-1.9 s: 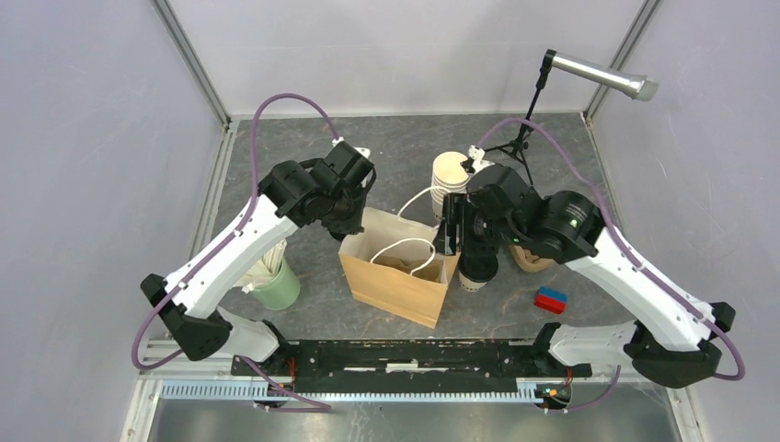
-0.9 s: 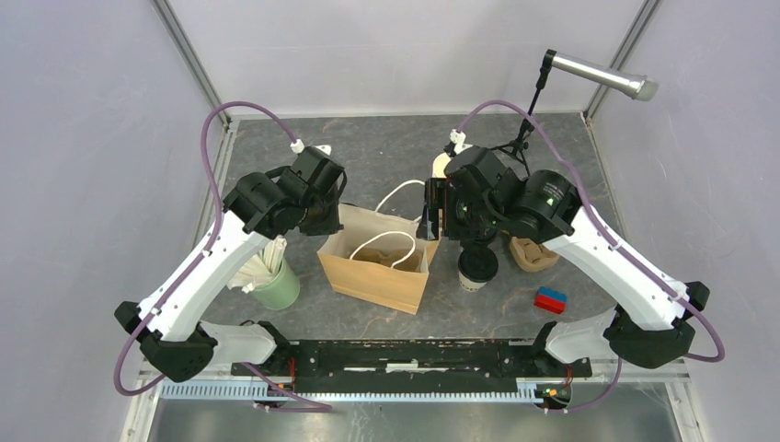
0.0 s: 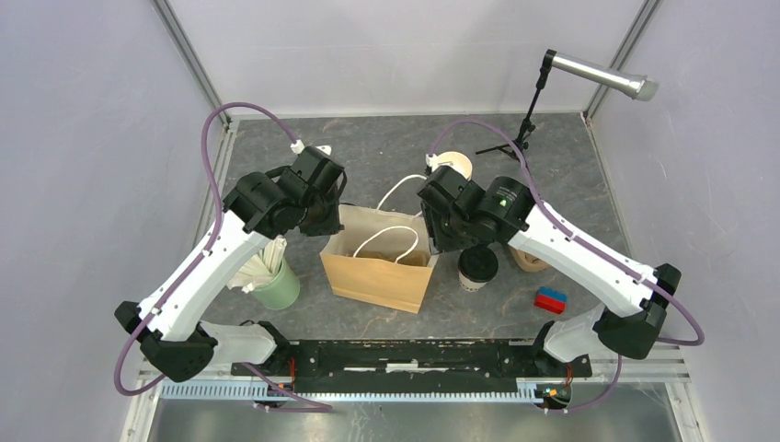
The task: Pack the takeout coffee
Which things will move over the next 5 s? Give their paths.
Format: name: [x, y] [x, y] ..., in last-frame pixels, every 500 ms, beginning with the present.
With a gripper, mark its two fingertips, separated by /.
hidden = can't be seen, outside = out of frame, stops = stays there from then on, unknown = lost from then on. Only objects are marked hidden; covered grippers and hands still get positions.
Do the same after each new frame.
brown paper bag: [379, 259] [390, 253] [388, 249] stops
robot's left gripper: [337, 227]/[337, 227] [337, 226]/[337, 226] [339, 222]/[339, 222] [339, 223]/[339, 223] [343, 222]/[356, 220] [324, 216]/[360, 213] [331, 222]/[357, 221] [331, 220]/[360, 219] [328, 219]/[358, 217] stops
robot's right gripper: [433, 247]/[448, 243] [448, 237]/[448, 237] [436, 230]/[444, 227] [443, 227]/[450, 224] [420, 214]/[452, 202] [443, 210]/[483, 199] [481, 251]/[518, 239] [466, 262]/[497, 246] [465, 258]/[496, 239] [467, 268]/[496, 249] [461, 265]/[489, 247]

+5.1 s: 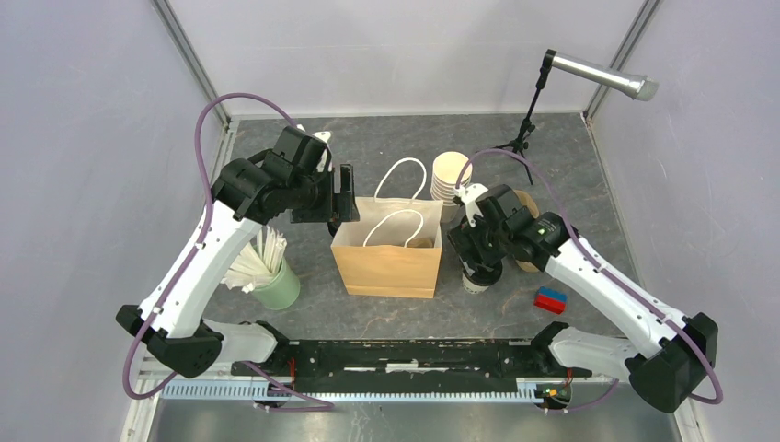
brown paper bag: [388, 247] [388, 247] [388, 247] [388, 247] [388, 247] [388, 247] [377, 247] [393, 246] [399, 250] stops
white coffee cup with black lid: [480, 271] [480, 271] [480, 271] [479, 263] [476, 224] [462, 189] [442, 196] [438, 195] [429, 213] [421, 223] [422, 221]
robot's left gripper: [324, 217]/[357, 216] [324, 217]/[357, 216] [324, 217]/[357, 216] [324, 217]/[356, 216] [325, 215]/[353, 214] [328, 219]/[351, 218] [334, 224]/[352, 223] [354, 218]/[354, 218] [372, 211]/[373, 211] [354, 219]/[368, 216] [372, 202]/[385, 200]
robot's right gripper: [462, 263]/[491, 244] [464, 265]/[493, 246] [467, 270]/[494, 250] [467, 268]/[492, 250] [472, 206]/[502, 187] [464, 188]/[493, 168] [444, 195]/[469, 175] [443, 194]/[467, 173] [428, 224]/[445, 200] stops

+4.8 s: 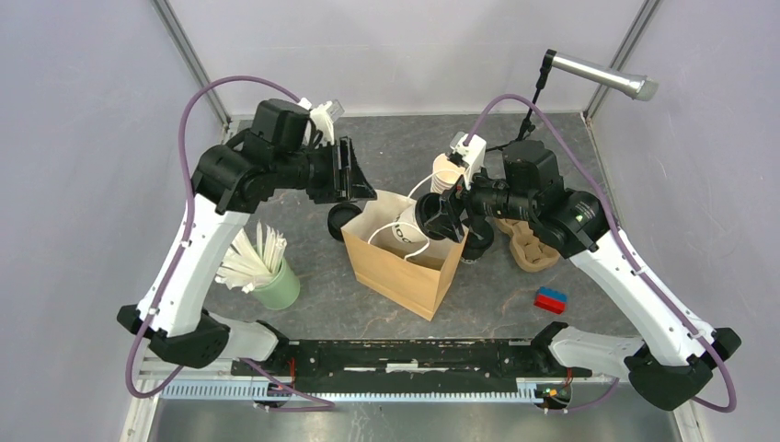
white coffee cup with black lid: [422, 221] [424, 220] [430, 219] [433, 224] [435, 225] [419, 230] [413, 234] [412, 236] [412, 236] [412, 236] [406, 231]
robot's left gripper: [360, 198]/[376, 196] [387, 212]/[398, 210] [395, 232]/[403, 230] [395, 250]/[402, 250] [399, 272]/[406, 275] [397, 271]/[405, 275] [392, 265]/[401, 271] [377, 250]/[396, 261] [345, 195]/[372, 201] [348, 204]/[371, 205] [369, 211]/[369, 211]
robot's right gripper: [427, 222]/[444, 197] [429, 222]/[446, 196] [431, 223]/[448, 198] [433, 225]/[452, 201] [435, 225]/[456, 203] [419, 231]/[436, 205] [405, 240]/[419, 211] stops

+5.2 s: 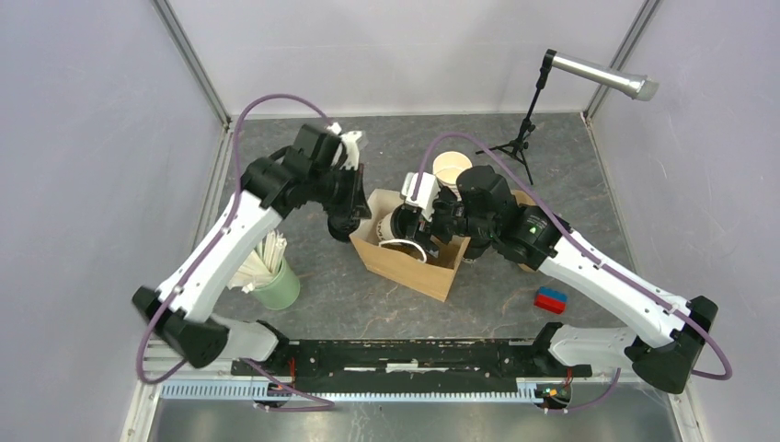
brown paper bag: [409, 244] [408, 248] [407, 263] [413, 262] stops
white coffee cup with black lid: [401, 226] [388, 249] [391, 266] [392, 266] [391, 263] [390, 261] [391, 261] [391, 256] [401, 255] [396, 257] [395, 258]
robot's left gripper: [371, 215]/[371, 215] [363, 233]/[363, 233] [343, 246]/[360, 250] [344, 264]/[364, 269] [332, 265]/[356, 268] [343, 270]/[367, 271] [352, 269]/[373, 269] [360, 268]/[360, 268] stops
robot's right gripper: [404, 238]/[414, 205] [392, 264]/[395, 229] [394, 283]/[394, 247] [396, 279]/[397, 244] [389, 277]/[392, 243] [385, 273]/[391, 239] [387, 275]/[396, 241] [394, 270]/[402, 237] [409, 264]/[410, 229] [413, 269]/[406, 237] [412, 260]/[406, 228]

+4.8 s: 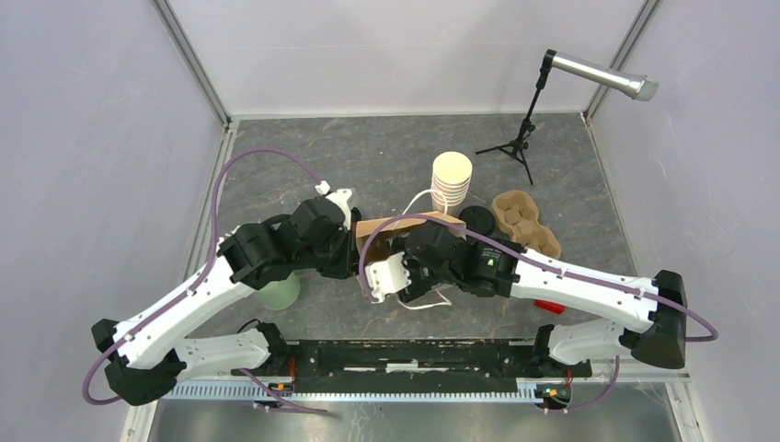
robot's right gripper: [414, 268]/[407, 236] [423, 266]/[414, 235] [421, 271]/[412, 242] [414, 269]/[406, 239] [396, 271]/[385, 242] [393, 267]/[382, 239] [396, 266]/[386, 238] stops

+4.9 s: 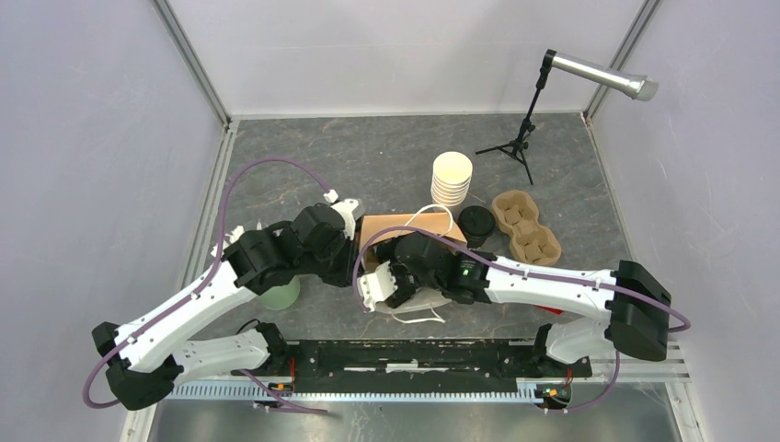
robot's right gripper: [398, 270]/[388, 237] [399, 268]/[392, 235] [403, 272]/[396, 240] [400, 266]/[398, 254] [391, 262]/[389, 251] [390, 257]/[389, 246] [394, 264]/[392, 247] [409, 273]/[407, 248] [415, 259]/[425, 219] [446, 213]/[475, 182] [476, 189]/[512, 176]

